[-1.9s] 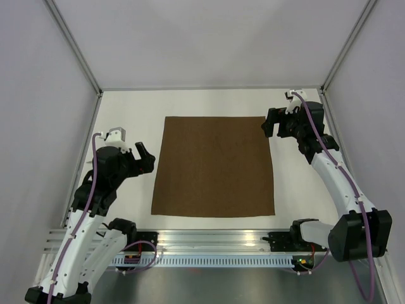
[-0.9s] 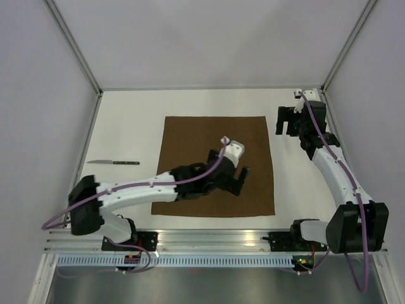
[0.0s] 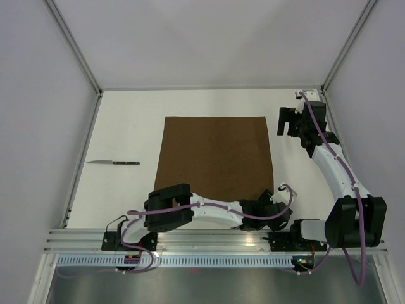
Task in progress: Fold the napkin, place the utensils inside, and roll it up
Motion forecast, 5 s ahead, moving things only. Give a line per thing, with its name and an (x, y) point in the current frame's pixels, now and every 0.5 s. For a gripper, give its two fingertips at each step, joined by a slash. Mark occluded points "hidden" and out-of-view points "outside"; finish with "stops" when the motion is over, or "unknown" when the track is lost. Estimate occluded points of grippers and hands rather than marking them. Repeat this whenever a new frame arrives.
brown cloth napkin: (214, 167) (214, 167) (215, 167) (216, 167) (210, 162) (203, 158) (200, 155) (199, 154) stops
robot's left gripper: (266, 206)/(278, 218) (270, 207)/(278, 214) (273, 210)/(273, 210) (274, 197)/(274, 197) (240, 153)/(240, 153) (209, 131)/(209, 131) (197, 125)/(197, 125) (190, 121)/(190, 121) (185, 115)/(185, 115) (183, 117)/(183, 117) (181, 114)/(181, 114)

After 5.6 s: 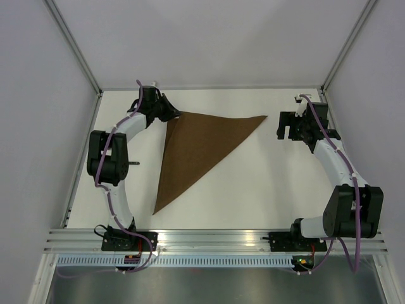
black-handled knife: (113, 163) (113, 163) (113, 163) (113, 163) (113, 163) (113, 163) (113, 161) (131, 146) (184, 126) (213, 149) (213, 155)
robot's left gripper: (180, 114)/(180, 114) (174, 119)/(181, 114) (154, 118)/(166, 108) (129, 161)/(136, 148) (120, 168)/(127, 154) (118, 171)/(124, 157) (120, 163)/(120, 163) (127, 145)/(127, 145) (185, 133)/(185, 133) (207, 155)/(207, 155) (208, 160)/(208, 160)
robot's right gripper: (278, 132)/(299, 132) (278, 132)/(299, 132) (277, 132)/(298, 131) (274, 133)/(294, 132) (274, 133)/(293, 132) stops

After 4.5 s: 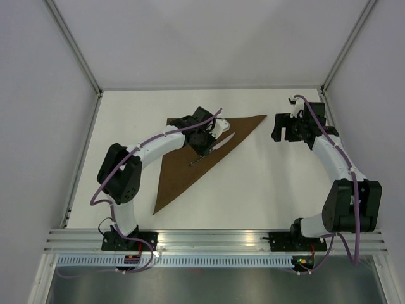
black-handled knife: (213, 149) (213, 155) (214, 158) stops
robot's left gripper: (206, 153)/(206, 153) (208, 160)/(208, 160) (210, 163)/(210, 163) (210, 165)/(210, 165) (209, 164)/(211, 165) (207, 160)/(214, 165) (186, 122)/(202, 127) (126, 133)/(144, 132) (114, 143)/(132, 140) (114, 146)/(132, 143) (117, 146)/(135, 143)
robot's right gripper: (272, 135)/(291, 134) (273, 135)/(291, 134) (273, 135)/(291, 134) (273, 135)/(291, 134) (273, 135)/(292, 134) (273, 135)/(292, 134) (248, 137)/(265, 130) (174, 194)/(179, 175) (164, 220)/(164, 204) (159, 216)/(159, 203) (158, 214)/(158, 204)

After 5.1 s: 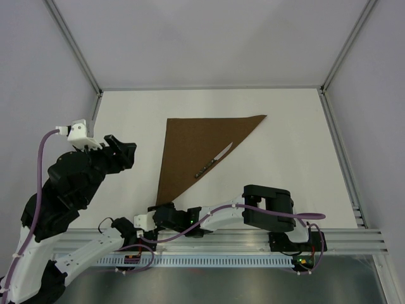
brown cloth napkin: (197, 151) (197, 151) (198, 150) (199, 148) (200, 147) (203, 144) (206, 141) (208, 140) stops
robot's left gripper: (117, 146)/(135, 143) (120, 147)/(139, 145) (121, 148)/(140, 146) (121, 148)/(140, 145) (122, 147)/(140, 144) (131, 141)/(149, 138) (154, 141)/(171, 140) (173, 151)/(188, 151) (184, 157)/(198, 157) (187, 159)/(201, 159) (190, 159)/(203, 159)
robot's right gripper: (158, 214)/(157, 204) (158, 211)/(158, 205) (160, 205)/(160, 205) (155, 197)/(155, 197) (157, 185)/(157, 185) (186, 156)/(186, 156) (213, 147)/(213, 147) (225, 145)/(225, 145) (228, 145)/(228, 145) (232, 139)/(240, 135) (259, 115)/(268, 115)

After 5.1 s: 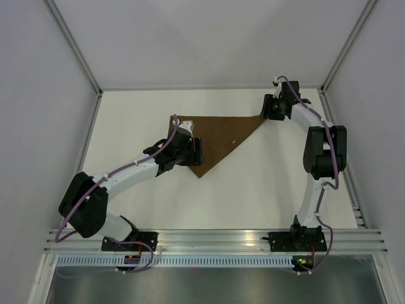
brown cloth napkin: (209, 139) (209, 139) (209, 139) (209, 139) (206, 140) (201, 142) (197, 144) (196, 146) (198, 146) stops
robot's left gripper: (190, 159)/(203, 159) (190, 159)/(203, 160) (190, 160)/(203, 160) (190, 161)/(203, 161) (188, 160)/(201, 159) (178, 154)/(184, 153) (172, 157)/(178, 156) (172, 157)/(178, 156) (170, 157)/(178, 155) (164, 154)/(178, 151) (180, 151)/(196, 153)
robot's right gripper: (259, 117)/(269, 117) (261, 121)/(269, 124) (261, 117)/(266, 120) (263, 118)/(263, 118) (249, 112)/(249, 112) (213, 141)/(213, 141) (204, 160)/(204, 160) (203, 167)/(203, 167) (198, 166)/(199, 164) (191, 166)/(194, 157) (228, 132)/(234, 128)

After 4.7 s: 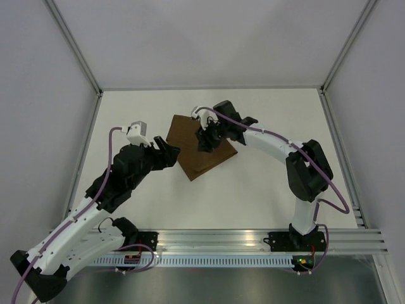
brown cloth napkin: (200, 146) (200, 146) (200, 146) (200, 146) (200, 146) (202, 147) (206, 146) stops
robot's left gripper: (164, 151)/(179, 148) (192, 156)/(207, 163) (199, 153)/(213, 161) (160, 160)/(164, 159) (165, 151)/(165, 151) (172, 143)/(172, 143) (182, 137)/(183, 137) (175, 136)/(184, 134) (154, 120)/(168, 115) (148, 126)/(164, 122) (148, 127)/(164, 122)
robot's right gripper: (198, 149)/(203, 142) (244, 129)/(250, 126) (245, 135)/(250, 133) (236, 144)/(238, 143) (236, 149)/(237, 148) (236, 163)/(238, 162) (234, 169)/(235, 168) (238, 164)/(242, 160) (215, 171)/(218, 160) (212, 173)/(213, 159) (212, 176)/(213, 164)

